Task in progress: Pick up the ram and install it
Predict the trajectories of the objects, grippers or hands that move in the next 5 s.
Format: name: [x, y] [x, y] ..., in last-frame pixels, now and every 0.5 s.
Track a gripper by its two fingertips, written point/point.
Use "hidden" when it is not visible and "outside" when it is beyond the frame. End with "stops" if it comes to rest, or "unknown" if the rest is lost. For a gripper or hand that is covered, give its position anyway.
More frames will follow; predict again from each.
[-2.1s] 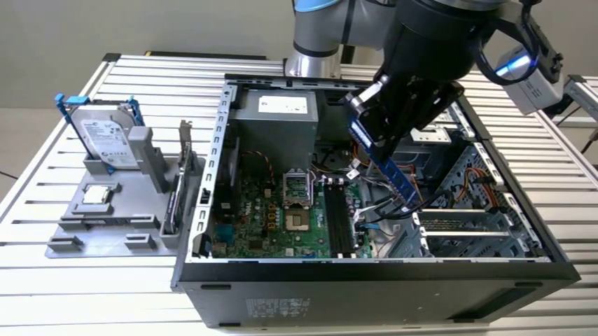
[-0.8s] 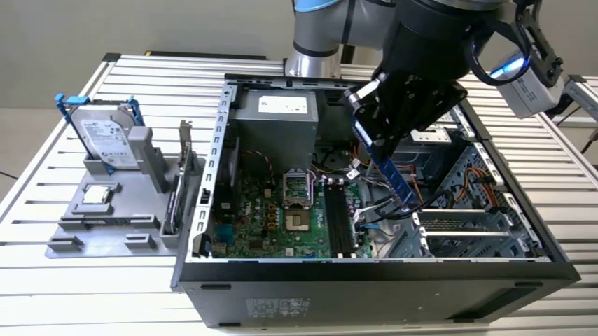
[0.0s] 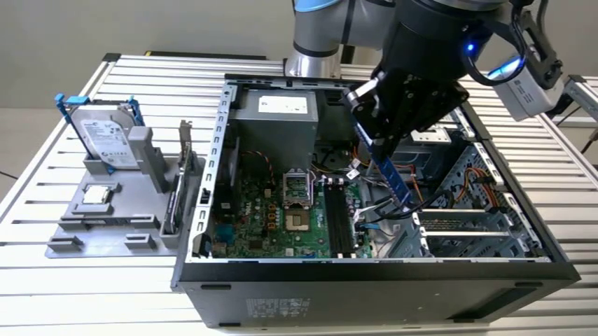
RAM stick: [382, 161] [382, 161] [382, 161] [381, 161] [381, 161] [379, 163] [377, 164] [374, 164] [371, 165] [369, 165] [367, 166]
gripper: [380, 154]/[380, 154] [380, 154]/[380, 154] [380, 154]/[380, 154] [380, 154]/[380, 154] [379, 154]/[379, 154] [378, 155]/[378, 155] [374, 156]/[374, 156] [371, 156]/[371, 156] [369, 157]/[369, 157] stops

